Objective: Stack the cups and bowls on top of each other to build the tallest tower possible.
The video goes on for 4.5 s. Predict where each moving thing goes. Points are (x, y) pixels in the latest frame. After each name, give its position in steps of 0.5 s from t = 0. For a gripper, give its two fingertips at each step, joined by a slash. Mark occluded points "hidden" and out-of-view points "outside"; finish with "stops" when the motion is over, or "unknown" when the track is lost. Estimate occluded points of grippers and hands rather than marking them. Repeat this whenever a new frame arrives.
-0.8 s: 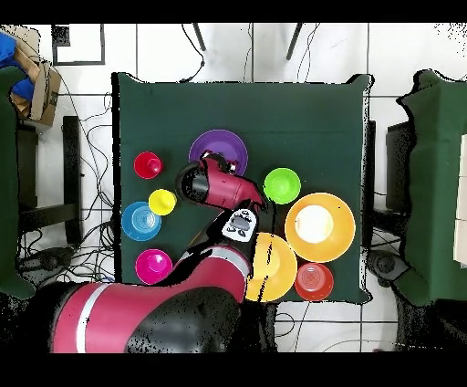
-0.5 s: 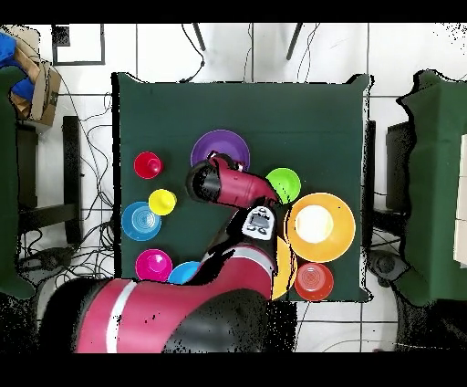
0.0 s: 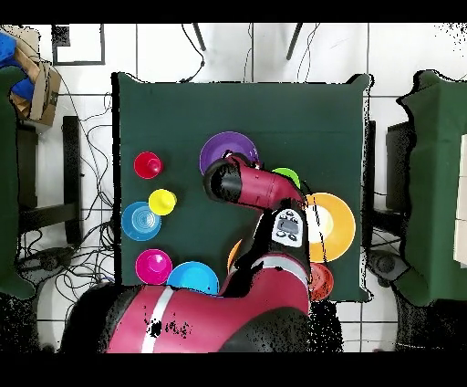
gripper: (239, 154)/(251, 159) (242, 150)/(255, 155) (239, 150)/(252, 155) (239, 151)/(252, 156) (240, 153)/(253, 157) (244, 156)/(258, 160) (260, 161)/(274, 164) stops

